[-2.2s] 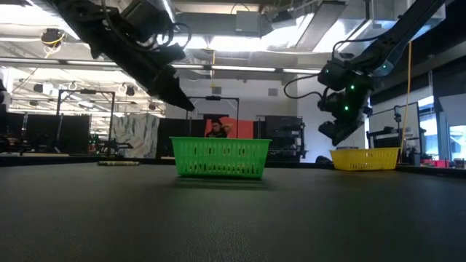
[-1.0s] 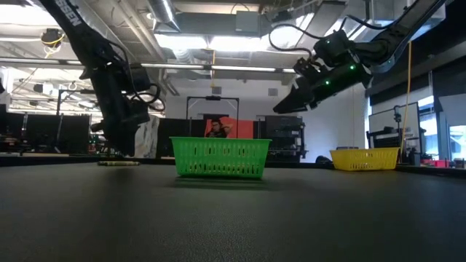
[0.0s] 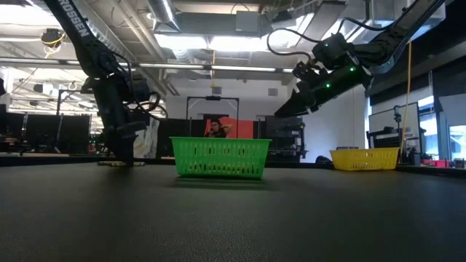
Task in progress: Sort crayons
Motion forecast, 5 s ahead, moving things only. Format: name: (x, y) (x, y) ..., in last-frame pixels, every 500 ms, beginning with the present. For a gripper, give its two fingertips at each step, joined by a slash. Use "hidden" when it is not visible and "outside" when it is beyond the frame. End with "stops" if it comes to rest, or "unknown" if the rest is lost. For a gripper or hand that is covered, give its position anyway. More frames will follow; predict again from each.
pale green crayon: (120, 164) (122, 163) (122, 164) (122, 164) (138, 151) (171, 126) (212, 113) (221, 146) hidden hidden hidden
pale green crayon: (127, 164) (130, 161) (130, 164) (131, 164) (150, 165) (160, 165) stops
left gripper: (130, 166)/(132, 164) (133, 161)/(135, 159) (127, 160)/(132, 157) (125, 167)/(127, 162) (136, 153)/(138, 151) (168, 129)/(170, 127) (206, 120)/(209, 117) (221, 140)/(224, 135) (185, 110)/(194, 108) (164, 147)/(172, 144) (158, 166)/(167, 165)
right gripper: (277, 117)/(274, 114) (276, 127)/(274, 124) (275, 127)/(272, 124) (275, 127)/(272, 124) (275, 127)/(273, 125) (274, 127)/(272, 125) stops

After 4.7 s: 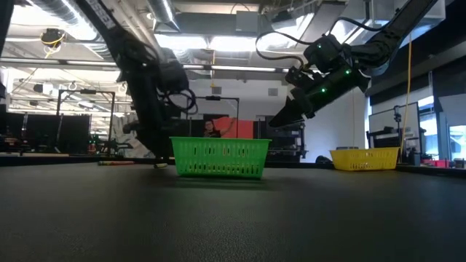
pale green crayon: (160, 165) (161, 166) (169, 148) (189, 126) (214, 118) hidden hidden hidden hidden hidden hidden
left gripper: (160, 163)/(168, 160) (156, 167)/(167, 168) (163, 150)/(169, 149) (186, 128)/(189, 126) (216, 121)/(219, 118) (216, 128)/(220, 125) (181, 117)/(185, 114) (142, 135)/(146, 132) (127, 153)/(131, 150) (123, 161)/(126, 159) (120, 161)/(123, 160)

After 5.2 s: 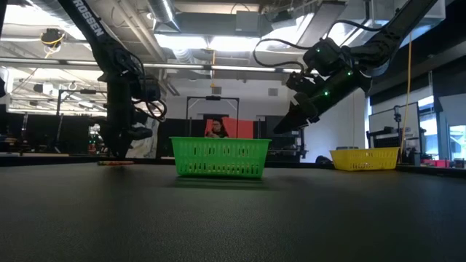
red-orange crayon: (116, 163) (118, 163) (126, 157) (135, 150) (143, 144) hidden hidden hidden hidden hidden hidden
left gripper: (119, 161)/(122, 160) (121, 165)/(123, 164) (126, 159)/(128, 157) (131, 152)/(134, 151) (136, 146)/(139, 144) outside outside outside (24, 23)/(31, 20) (100, 92)/(107, 90) (131, 135)/(140, 136)
right gripper: (275, 134)/(273, 131) (275, 134)/(272, 131) (275, 134)/(273, 131) (275, 134)/(273, 131) (276, 134)/(274, 131) (276, 134)/(273, 131) (275, 134)/(273, 131) (269, 128)/(267, 125) (268, 126)/(263, 119) (269, 127)/(264, 119) (269, 127)/(267, 124)

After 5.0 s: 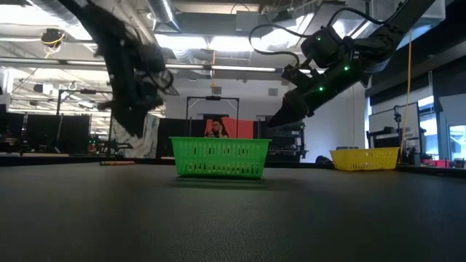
red-orange crayon: (118, 163) (118, 163) (118, 163) (119, 163) (125, 164) (132, 153) (141, 111) hidden hidden hidden hidden
left gripper: (133, 137)/(141, 138) (131, 155)/(139, 157) (121, 158)/(130, 159) (117, 161)/(124, 161) (124, 167)/(126, 164) (126, 155)/(128, 153) (134, 113)/(137, 111) outside outside outside outside
right gripper: (269, 127)/(267, 124) (271, 131)/(269, 129) (272, 132)/(269, 130) (271, 135)/(269, 133) (270, 148)/(268, 145) (270, 148)/(268, 145) (270, 148)/(268, 145) (270, 147)/(268, 143) (269, 145)/(267, 141) stops

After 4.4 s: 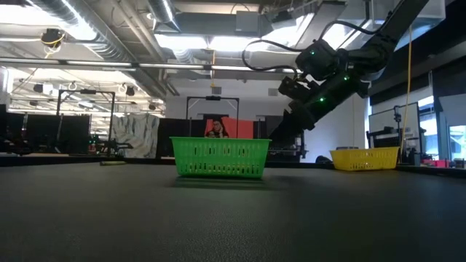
yellow-green crayon: (113, 163) (113, 163) (113, 163) (113, 163) (113, 163) (115, 163) (130, 158) (166, 145) (203, 132) hidden hidden
left gripper: outside outside (118, 101)/(125, 98) (117, 133)/(124, 130) (114, 159)/(120, 158) (114, 164)/(118, 163) (129, 161)/(131, 159) (164, 149)/(167, 147) (199, 138)/(202, 135) (200, 113)/(203, 110) (178, 79)/(181, 75)
right gripper: (269, 143)/(267, 140) (269, 143)/(267, 139) (269, 142)/(267, 138) (268, 141)/(266, 138) (268, 141)/(266, 138) (268, 141)/(266, 138) (267, 141)/(265, 137) (265, 139)/(263, 135) (264, 138)/(261, 133) (271, 124)/(268, 120) (285, 103)/(282, 99)

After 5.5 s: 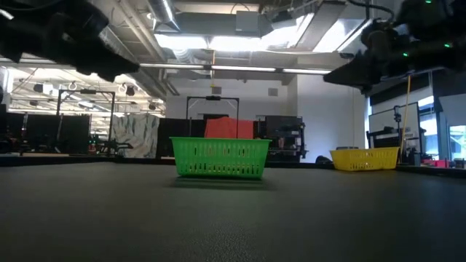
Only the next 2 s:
left gripper: (136, 72)/(140, 68) (120, 71)/(123, 67) (115, 73)/(118, 69) stops
right gripper: (325, 81)/(323, 76) (344, 91)/(341, 87) (355, 99)/(352, 95) (360, 89)/(357, 84) (360, 89)/(357, 84)

